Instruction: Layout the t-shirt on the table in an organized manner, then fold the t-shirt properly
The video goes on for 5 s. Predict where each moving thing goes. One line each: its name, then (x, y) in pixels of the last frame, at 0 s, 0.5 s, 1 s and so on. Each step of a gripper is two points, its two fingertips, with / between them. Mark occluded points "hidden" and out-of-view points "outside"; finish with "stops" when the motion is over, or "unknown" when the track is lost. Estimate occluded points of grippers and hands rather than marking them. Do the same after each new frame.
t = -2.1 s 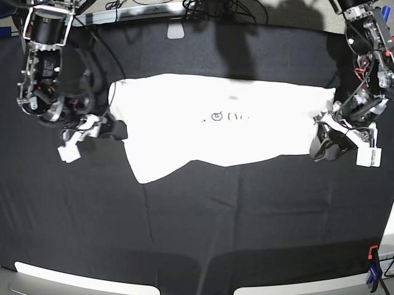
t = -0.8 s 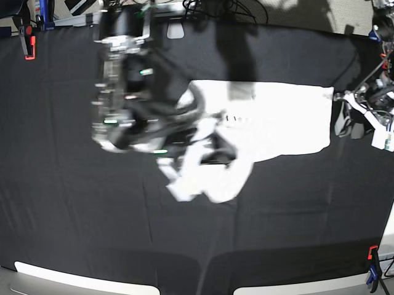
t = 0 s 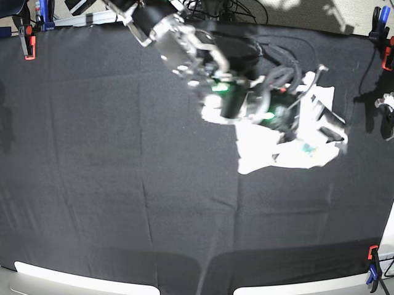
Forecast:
white t-shirt: (284, 125) (280, 115) (280, 115) (279, 115) (282, 117) (292, 116) (286, 116) (286, 116) (288, 117) (293, 120) (293, 121)
robot's left gripper: outside/(384, 158) (388, 160)/(377, 160) (327, 132)/(317, 129) (322, 112)/(311, 108) (344, 128)/(344, 128) (364, 133)/(352, 131) (358, 181)/(347, 181) (314, 189)/(304, 188) (306, 182)/(306, 182) (346, 185)/(346, 185) (375, 195)/(367, 195)
robot's right gripper: (349, 126)/(342, 140) (336, 148)/(322, 172) (218, 200)/(199, 213) (191, 194)/(173, 208) (191, 195)/(173, 208) (191, 195)/(173, 208) (192, 193)/(174, 206) (195, 192)/(177, 206) (195, 192)/(177, 205) (196, 192)/(177, 205) (200, 195)/(182, 208)

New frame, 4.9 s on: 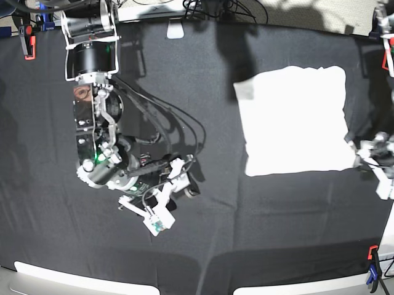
white t-shirt: (294, 122) (288, 119) (288, 119) (290, 116) (303, 132) (303, 134) (304, 133) (304, 131) (298, 124) (297, 120) (299, 120)
robot's left gripper: (372, 190)/(361, 189) (347, 165)/(347, 165) (312, 111)/(312, 111) (327, 111)/(327, 111) (342, 153)/(341, 153) (343, 163)/(343, 163) (363, 142)/(363, 142) (351, 165)/(350, 165) (316, 174)/(316, 174) (340, 165)/(339, 165) (366, 86)/(366, 86)
robot's right gripper: (197, 193)/(179, 206) (234, 203)/(223, 211) (254, 178)/(254, 178) (253, 153)/(253, 154) (261, 110)/(261, 110) (261, 111)/(261, 112) (250, 156)/(250, 156) (267, 131)/(266, 131) (281, 106)/(280, 106) (221, 120)/(220, 120) (174, 77)/(173, 77)

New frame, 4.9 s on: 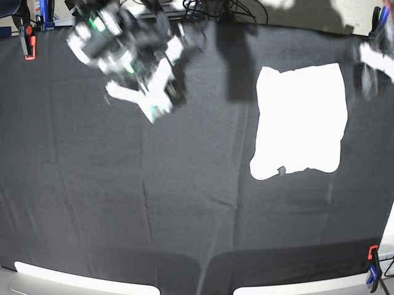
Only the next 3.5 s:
robot's left gripper: (365, 104)/(365, 104) (350, 33)/(350, 33) (344, 3)/(344, 3) (328, 9)/(324, 9) (281, 10)/(277, 11) (276, 17)/(271, 18) (276, 22)/(272, 23) (272, 23)/(268, 23)
robot's right gripper: (177, 93)/(176, 93) (160, 11)/(159, 11) outside outside (127, 9)/(127, 9) (125, 5)/(125, 5) (118, 15)/(118, 15) (119, 11)/(119, 11)

